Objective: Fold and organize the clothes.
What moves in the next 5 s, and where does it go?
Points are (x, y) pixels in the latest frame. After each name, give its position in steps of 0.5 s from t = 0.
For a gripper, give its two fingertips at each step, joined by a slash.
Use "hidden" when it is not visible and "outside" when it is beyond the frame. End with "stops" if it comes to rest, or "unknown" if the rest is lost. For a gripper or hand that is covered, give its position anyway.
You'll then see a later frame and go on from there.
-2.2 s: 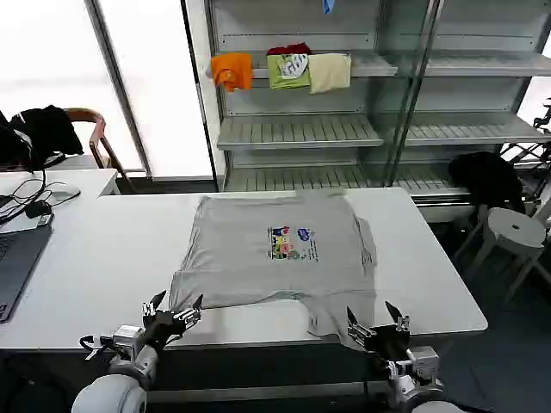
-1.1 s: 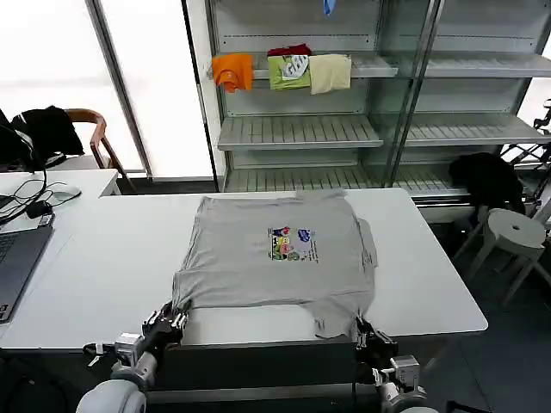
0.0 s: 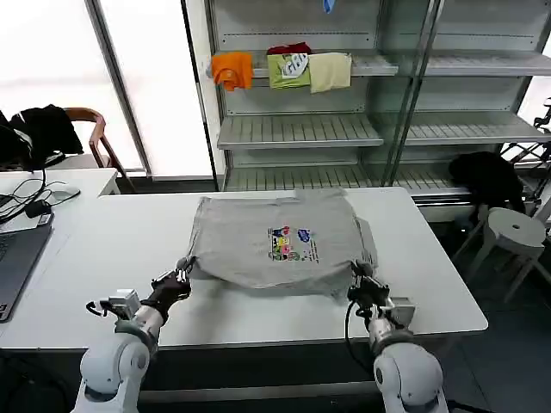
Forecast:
grey printed T-shirt: (281, 241) (280, 233) (279, 231) (279, 231) (279, 231) (279, 231) (279, 231) (280, 232) (278, 241) (274, 254) (270, 263)
robot's left gripper: (191, 256)/(192, 256) (193, 237)/(193, 237) (180, 240)/(206, 237) (176, 234)/(202, 232) (176, 231)/(203, 229) (174, 250)/(201, 251) (181, 256)/(190, 257) (184, 262)/(185, 262) (186, 264)/(186, 264) (169, 283)/(169, 283) (144, 310)/(144, 310)
robot's right gripper: (351, 247)/(351, 247) (344, 219)/(344, 219) (331, 218)/(357, 217) (344, 206)/(371, 206) (353, 207)/(380, 207) (359, 247)/(386, 246) (368, 256)/(368, 256) (366, 260)/(366, 260) (369, 266)/(369, 266) (366, 280)/(366, 280) (362, 307)/(362, 307)

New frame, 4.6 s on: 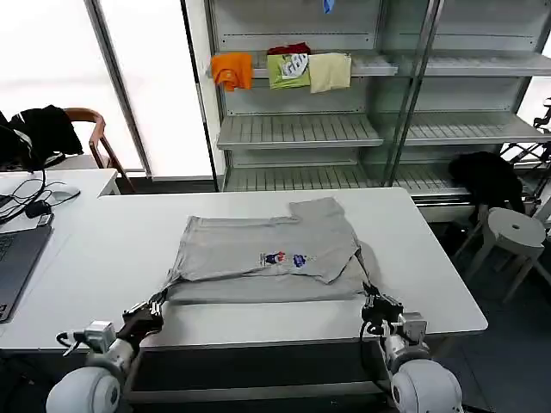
grey printed T-shirt: (273, 256) (269, 264) (265, 272) (262, 280) stops
robot's left gripper: (164, 289)/(164, 289) (142, 314)/(143, 314) (117, 319)/(149, 315) (120, 302)/(151, 298) (118, 267)/(148, 263) (136, 239)/(164, 237) (158, 227)/(184, 227) (162, 229)/(186, 229) (175, 235)/(175, 235) (177, 235)/(177, 235) (174, 222)/(174, 222)
robot's right gripper: (365, 284)/(365, 284) (362, 312)/(362, 312) (355, 304)/(387, 300) (355, 272)/(386, 270) (342, 243)/(371, 241) (323, 216)/(348, 213) (314, 211)/(336, 207) (313, 213)/(335, 208) (322, 217)/(322, 217) (318, 216)/(318, 216) (311, 206)/(311, 206)

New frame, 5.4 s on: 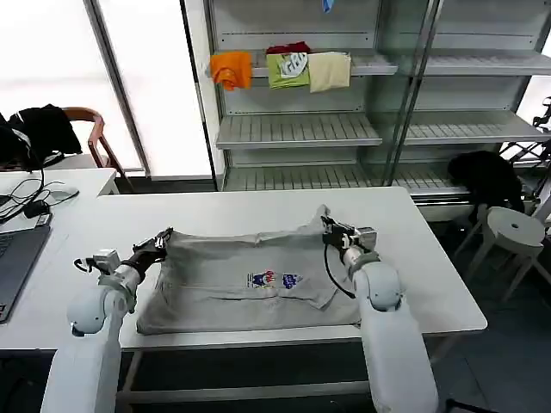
grey printed T-shirt: (260, 281) (259, 289) (259, 294) (258, 297) (258, 297) (259, 297) (254, 296) (209, 291) (149, 282) (179, 287) (192, 289)
robot's left gripper: (171, 227)/(171, 227) (165, 245)/(165, 245) (161, 262)/(161, 262) (146, 270)/(172, 272) (144, 281)/(172, 281) (161, 290)/(161, 290) (164, 289)/(164, 289) (118, 274)/(118, 274) (50, 236)/(50, 236) (143, 239)/(143, 239) (208, 253)/(208, 253)
robot's right gripper: (325, 216)/(325, 216) (341, 240)/(341, 240) (340, 258)/(340, 258) (345, 271)/(374, 266) (376, 251)/(407, 248) (384, 232)/(417, 231) (392, 228)/(426, 228) (395, 228)/(428, 228) (391, 232)/(423, 233) (395, 237)/(426, 238) (390, 238)/(421, 239)

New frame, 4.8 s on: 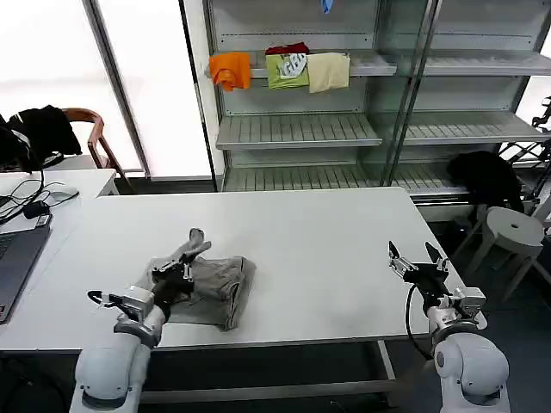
grey printed T-shirt: (192, 288) (192, 290) (194, 291) (194, 291) (194, 291) (193, 291) (192, 290) (163, 284) (62, 252) (76, 249) (147, 269)
robot's left gripper: (190, 248)/(190, 248) (211, 259)/(240, 268) (225, 256)/(255, 265) (158, 250)/(190, 255) (135, 267)/(165, 269) (147, 278)/(148, 278) (156, 282)/(157, 282) (132, 267)/(133, 267) (42, 217)/(43, 217) (71, 218)/(72, 218) (178, 245)/(179, 245)
robot's right gripper: (392, 238)/(424, 239) (390, 240)/(421, 240) (385, 241)/(416, 241) (377, 243)/(407, 243) (378, 246)/(409, 245) (376, 247)/(406, 246) (379, 246)/(410, 246) (382, 246)/(413, 246) (379, 247)/(409, 247) (388, 253)/(417, 254) (396, 251)/(427, 253)

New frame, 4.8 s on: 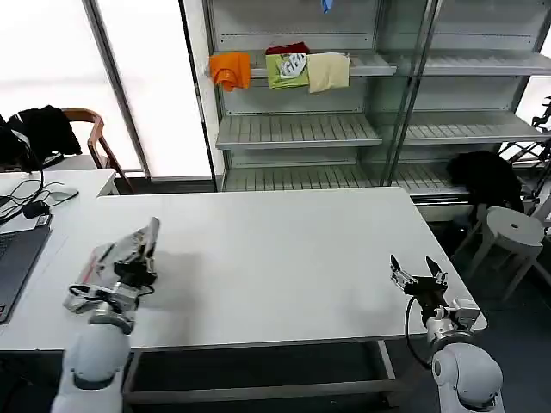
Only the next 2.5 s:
grey printed T-shirt: (115, 269) (195, 268) (224, 271) stops
robot's left gripper: (140, 241)/(141, 242) (216, 245)/(244, 255) (251, 234)/(282, 245) (190, 224)/(223, 232) (155, 235)/(188, 240) (146, 239)/(180, 242)
robot's right gripper: (394, 252)/(424, 253) (396, 250)/(427, 251) (359, 252)/(388, 252) (276, 253)/(301, 251) (254, 270)/(280, 268) (264, 275)/(264, 275)

